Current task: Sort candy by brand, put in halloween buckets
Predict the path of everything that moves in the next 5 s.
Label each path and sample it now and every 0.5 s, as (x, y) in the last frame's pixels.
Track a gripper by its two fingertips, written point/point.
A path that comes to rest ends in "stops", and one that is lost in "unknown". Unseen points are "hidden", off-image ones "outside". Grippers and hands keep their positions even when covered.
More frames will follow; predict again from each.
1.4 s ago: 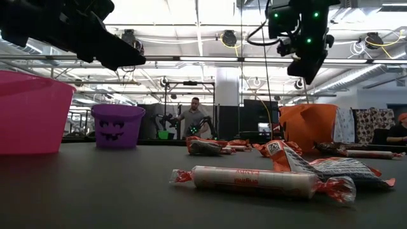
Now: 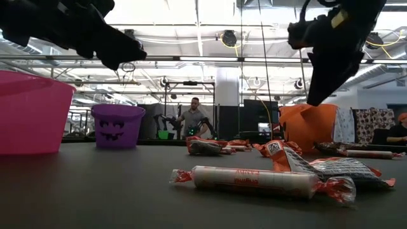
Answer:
pink halloween bucket: (13, 113) (13, 113) (13, 113) (14, 113) (17, 113) (20, 113) (25, 112) (30, 110) (36, 110) (43, 113) (51, 115)
left gripper: (146, 56)/(144, 53) outside outside outside outside outside outside outside outside outside (239, 46)/(242, 41)
right gripper: (310, 105)/(315, 106) (221, 101)/(224, 99) (132, 97)/(132, 92) (97, 98)/(96, 92) (98, 102)/(96, 95) (100, 105)/(97, 99) (102, 109)/(99, 102) (105, 113)/(101, 106) (146, 114)/(143, 108) (212, 113)/(212, 110) (279, 111)/(281, 111)

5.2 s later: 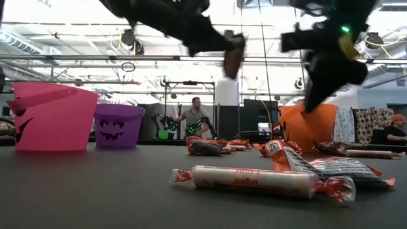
brown candy bar: (233, 57) (259, 76) (285, 95) (310, 113) stops
brown candy bar: (337, 149) (337, 149) (337, 149) (337, 149) (337, 149) (337, 149) (337, 149) (337, 149) (337, 149) (337, 149) (327, 128)
left gripper: (239, 46)/(242, 41) (263, 55)/(262, 52) (287, 64)/(283, 64) (311, 73)/(304, 76) (256, 50)/(251, 50) (212, 43)/(209, 41) (185, 60)/(182, 58) (180, 76)/(177, 72) (189, 81)/(186, 75) (198, 81)/(194, 72) (198, 83)/(194, 74)
right gripper: (306, 111)/(309, 112) (316, 116)/(319, 117) (326, 122)/(329, 123) (336, 127)/(339, 128) (331, 111)/(334, 112) (329, 104)/(333, 105) (333, 113)/(337, 114) (329, 116)/(333, 116) (328, 126)/(332, 126) (333, 143)/(337, 143) (325, 126)/(328, 126)

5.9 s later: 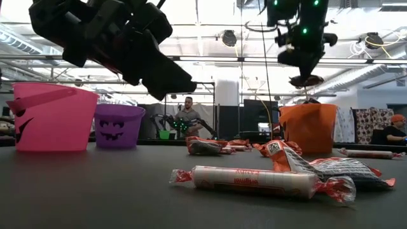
orange candy packet: (205, 147) (205, 147) (205, 147) (205, 147) (205, 147) (205, 147) (205, 147) (205, 147) (205, 129) (165, 73) (134, 74)
left gripper: (195, 88)/(191, 80) (183, 104)/(181, 101) (161, 88)/(158, 85) (174, 103)/(171, 99) (188, 117)/(184, 113) (202, 131)/(197, 127) (191, 140)/(197, 136) (191, 146)/(195, 141) (195, 125)/(198, 123) (159, 70)/(162, 68) (130, 72)/(133, 71)
right gripper: (302, 80)/(306, 80) (296, 87)/(301, 85) (245, 80)/(252, 84) (254, 82)/(260, 85) (263, 84)/(268, 87) (272, 85)/(275, 88) (270, 83)/(273, 86) (268, 82)/(272, 85) (268, 82)/(271, 85) (265, 80)/(268, 83) (263, 80)/(267, 83)

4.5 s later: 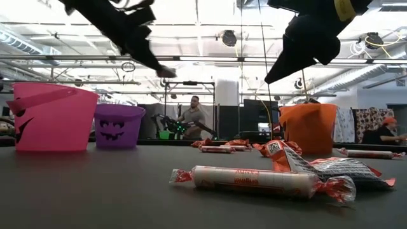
orange candy packet: (165, 73) (134, 74) (126, 89) hidden hidden hidden hidden hidden hidden hidden hidden
left gripper: (159, 70)/(162, 68) (130, 72)/(133, 71) (123, 87)/(126, 85) (118, 99)/(121, 97) (124, 100)/(130, 98) (117, 44)/(129, 41) outside outside outside outside outside

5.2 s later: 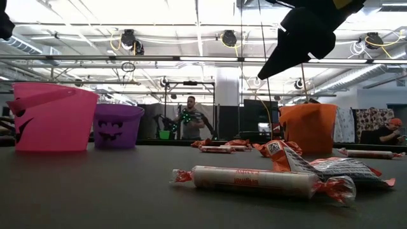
orange candy packet with QR code: (293, 162) (293, 162) (293, 162) (293, 162) (293, 162) (293, 162) (293, 162) (293, 162) (293, 162) (313, 165) (355, 170)
dark and orange candy packet: (348, 173) (348, 173) (348, 173) (348, 173) (348, 173) (348, 173) (348, 173) (348, 173) (348, 173) (366, 174) (391, 176)
left gripper: outside outside (122, 55)/(125, 54) (123, 60)/(127, 59) (124, 69)/(130, 68) (126, 77)/(132, 77) (151, 65)/(156, 61) (205, 71)/(207, 61) (279, 95)/(282, 80) (285, 137)/(292, 129) (294, 156)/(301, 148)
right gripper: (258, 76)/(261, 80) (258, 76)/(261, 80) (257, 76)/(261, 79) (256, 76)/(260, 79) (256, 75)/(260, 79) (255, 75)/(259, 78) (261, 79)/(265, 83) (294, 86)/(298, 90) (312, 84)/(317, 88) (315, 80)/(320, 84) (310, 77)/(315, 81)

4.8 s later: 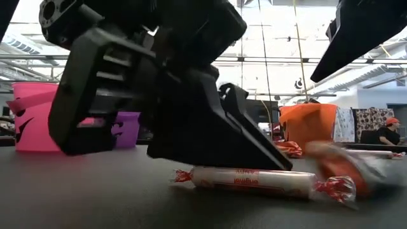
orange candy packet with QR code: (344, 169) (371, 173) (372, 167) (348, 163) (288, 160) (240, 158) (241, 158) (238, 158) (195, 76) (132, 67) (123, 101)
left gripper: (282, 173)/(291, 167) (313, 130)/(317, 120) (306, 122)/(311, 113) (291, 119)/(298, 111) (262, 123)/(275, 115) (237, 130)/(254, 122) (226, 151)/(243, 139) (228, 153)/(237, 146) (192, 71)/(197, 68) (137, 65)/(140, 64) (123, 93)/(127, 91)
right gripper: (310, 78)/(315, 81) (310, 77)/(315, 81) (355, 140)/(366, 146) (361, 175)/(376, 181) (310, 166)/(322, 174) (268, 158)/(279, 167) stops

